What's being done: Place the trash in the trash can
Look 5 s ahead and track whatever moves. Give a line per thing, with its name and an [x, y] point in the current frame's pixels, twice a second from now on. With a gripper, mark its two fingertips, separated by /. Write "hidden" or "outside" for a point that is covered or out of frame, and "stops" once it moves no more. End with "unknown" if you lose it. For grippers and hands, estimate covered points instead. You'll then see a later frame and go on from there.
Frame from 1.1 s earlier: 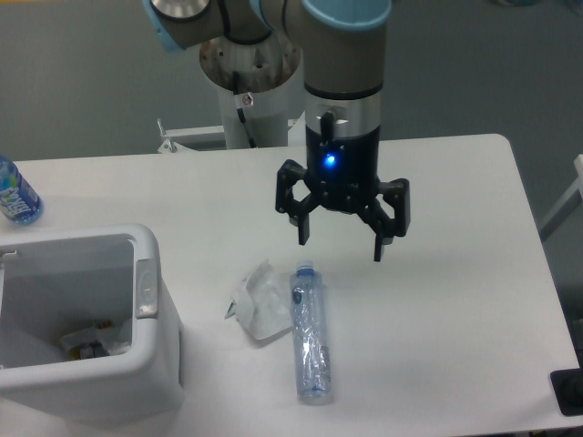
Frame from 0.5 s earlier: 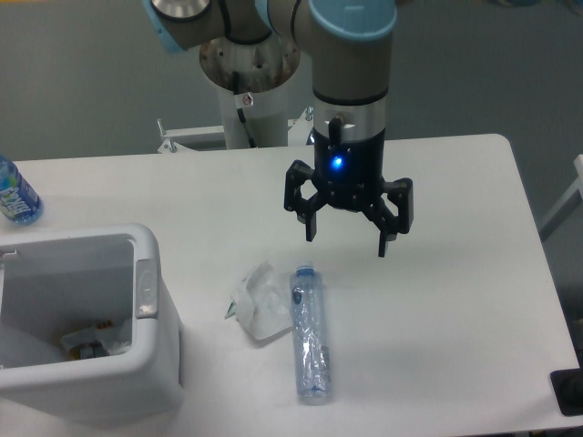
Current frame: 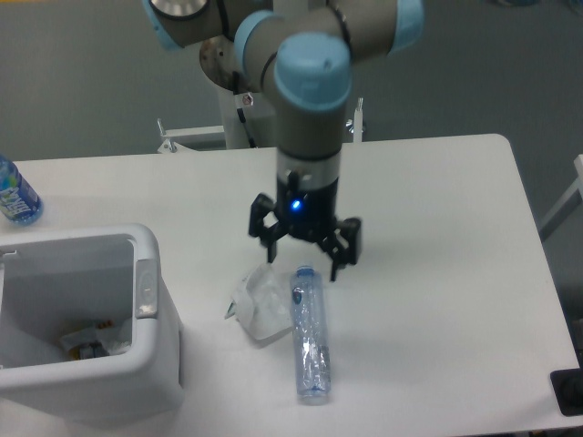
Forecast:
crumpled white plastic wrapper: [261, 303] [261, 303] [261, 303] [261, 314] [251, 315] [233, 312] [171, 310] [91, 324] [112, 341] stops
black two-finger gripper: [270, 263]/[333, 280] [229, 290]/[282, 313] [229, 303]/[272, 321] [238, 307]/[251, 312] [228, 301]/[233, 303] [212, 289]/[219, 293] [154, 273]/[166, 278] [61, 264]/[97, 280] [33, 247]/[124, 289] [165, 332]/[250, 341] [271, 379]/[341, 384]

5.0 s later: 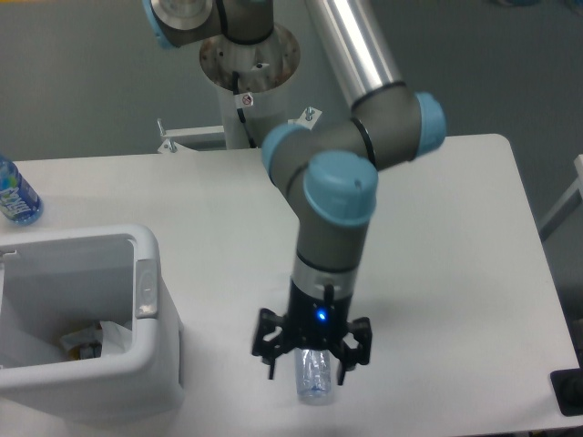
clear empty plastic bottle: [311, 335] [311, 335] [311, 335] [311, 335] [311, 335] [310, 334] [314, 339] [325, 356] [208, 336] [108, 323] [67, 335]
black two-finger gripper: [271, 379]/[341, 384] [299, 377]/[359, 383] [296, 377]/[353, 383] [288, 377]/[342, 384] [292, 377]/[337, 382] [296, 375]/[330, 379] [301, 384]/[340, 385] [311, 406]/[363, 401] [175, 381]/[241, 381] [59, 361]/[135, 367] [11, 355]/[88, 371]

